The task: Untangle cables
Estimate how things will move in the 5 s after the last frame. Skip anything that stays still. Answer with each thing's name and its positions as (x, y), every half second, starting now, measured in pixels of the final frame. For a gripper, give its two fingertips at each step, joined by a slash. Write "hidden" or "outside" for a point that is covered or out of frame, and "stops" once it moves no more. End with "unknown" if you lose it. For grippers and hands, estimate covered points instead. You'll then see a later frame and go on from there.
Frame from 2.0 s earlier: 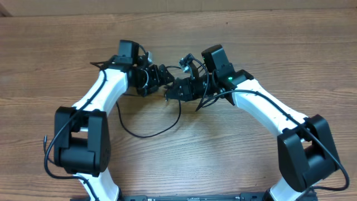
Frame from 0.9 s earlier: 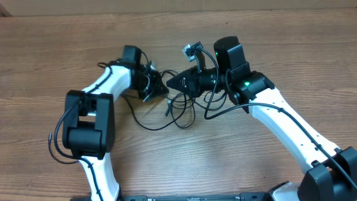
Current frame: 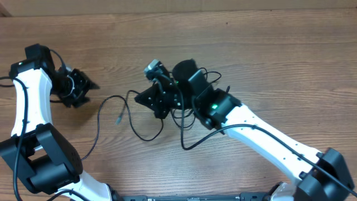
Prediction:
black cable with silver plug: (122, 121) (123, 125) (123, 126) (122, 128) (122, 129) (122, 129) (122, 129) (122, 129) (123, 129) (125, 126) (129, 123)
robot's left gripper: (91, 101)/(98, 91) (91, 121)/(93, 119) (94, 131)/(98, 127) (94, 135)/(100, 130) (96, 132)/(108, 121) (102, 124)/(115, 114) (84, 132)/(103, 118) (98, 136)/(103, 132) (109, 128)/(110, 128) (125, 114)/(125, 114) (130, 109)/(130, 109)
robot's right gripper: (136, 99)/(136, 99) (132, 109)/(132, 109) (132, 111)/(132, 111) (129, 110)/(131, 109) (122, 121)/(133, 109) (121, 123)/(136, 107) (125, 120)/(140, 105) (128, 124)/(144, 109) (126, 126)/(143, 113) (125, 130)/(141, 119) (125, 126)/(143, 115)

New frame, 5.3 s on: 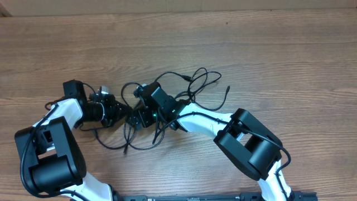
black cable with silver plug: (131, 122) (133, 122) (134, 123) (133, 120) (134, 117) (136, 114) (137, 113) (150, 92) (219, 63) (266, 56) (294, 70)
robot's left gripper: (132, 110)/(132, 110) (134, 110)/(135, 110) (134, 110)/(134, 109) (133, 99)/(133, 99) (114, 101)/(114, 96) (99, 116)/(106, 94) (89, 118)/(99, 96) stops
robot's right gripper: (128, 120)/(145, 111) (134, 116)/(147, 109) (138, 116)/(144, 113) (141, 114)/(141, 114) (140, 112)/(140, 112) (144, 107)/(144, 107) (143, 107)/(143, 107) (144, 79)/(144, 79) (230, 41)/(230, 41) (281, 35)/(281, 35) (315, 50)/(315, 50)

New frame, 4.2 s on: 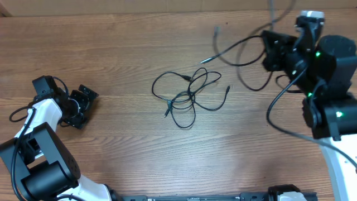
black cable with silver plug: (251, 49) (279, 63) (307, 77) (323, 87) (320, 91) (322, 97) stops
robot's right gripper: (267, 34)/(267, 34) (299, 40)/(299, 40) (330, 64)/(330, 64) (340, 80)/(340, 82) (336, 75)/(340, 89) (328, 66)/(337, 92) (284, 55)/(297, 76) (239, 59)/(256, 76) (208, 72)/(228, 84) (188, 87)/(202, 92) (180, 98)/(181, 98)

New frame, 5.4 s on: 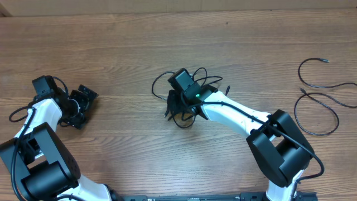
black cable with black plug: (185, 91) (185, 91) (187, 93) (167, 92) (162, 91) (161, 94) (163, 95) stops
black cable with teal plug: (192, 102) (192, 102) (194, 104) (184, 104) (179, 103) (178, 105) (180, 107) (182, 108) stops
robot's left gripper: (88, 119)/(98, 96) (88, 119)/(98, 96) (88, 118)/(98, 96) (88, 118)/(97, 96) (87, 118)/(97, 96) (87, 118)/(97, 96) (87, 118)/(97, 96) (86, 117)/(96, 95) (82, 114)/(93, 92) (93, 109)/(99, 96) (129, 88)/(137, 81)
robot's right gripper: (173, 103)/(174, 103) (170, 104)/(176, 104) (172, 107)/(172, 107) (150, 100)/(150, 100) (143, 99)/(143, 99) (153, 97)/(156, 97) (168, 100)/(172, 100) (165, 100)/(173, 100) (163, 98)/(169, 98) (170, 92)/(177, 92) (171, 92)/(178, 93)

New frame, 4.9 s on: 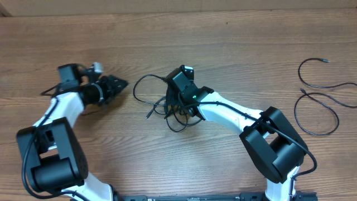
black cable with black plug: (165, 95) (166, 95) (168, 95) (166, 95) (164, 94) (163, 93) (163, 91) (163, 90) (162, 90) (164, 89) (166, 85)
black cable with teal plug: (182, 109) (183, 109) (184, 108) (181, 107) (180, 106) (176, 104) (176, 104) (176, 104) (176, 104) (176, 98) (177, 91)
robot's left gripper: (121, 90)/(128, 83) (150, 93)/(156, 89) (153, 98)/(153, 98) (150, 94)/(150, 94) (139, 102)/(147, 95) (147, 101)/(152, 97) (150, 98)/(150, 98) (150, 96)/(151, 96) (151, 96)/(151, 96) (150, 97)/(155, 94) (149, 98)/(156, 93)
robot's right gripper: (171, 93)/(178, 93) (174, 94)/(181, 95) (179, 95)/(184, 97) (176, 98)/(177, 98) (174, 97)/(174, 97) (170, 97)/(170, 97) (170, 97)/(170, 97) (167, 101)/(168, 101) (166, 100)/(168, 101) (166, 93)/(166, 93) (169, 84)/(169, 84)

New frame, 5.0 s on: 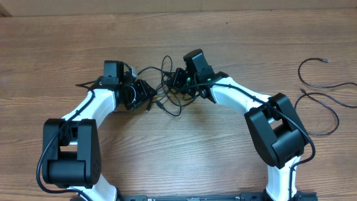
robot's left gripper: (149, 98)/(156, 93) (153, 99)/(157, 96) (165, 100)/(167, 99) (160, 100)/(166, 98) (142, 99)/(147, 95) (141, 99)/(147, 94) (141, 99)/(147, 94) (139, 98)/(143, 94) (131, 99)/(135, 95) (131, 99)/(135, 95) (136, 94)/(146, 84)
robot's right gripper: (169, 84)/(169, 84) (171, 83)/(171, 83) (174, 84)/(174, 84) (169, 84)/(177, 87) (166, 74)/(177, 77) (156, 86)/(167, 87) (158, 87)/(165, 88) (156, 89)/(161, 90) (150, 95)/(154, 95) (153, 94)/(153, 94) (150, 78)/(150, 78)

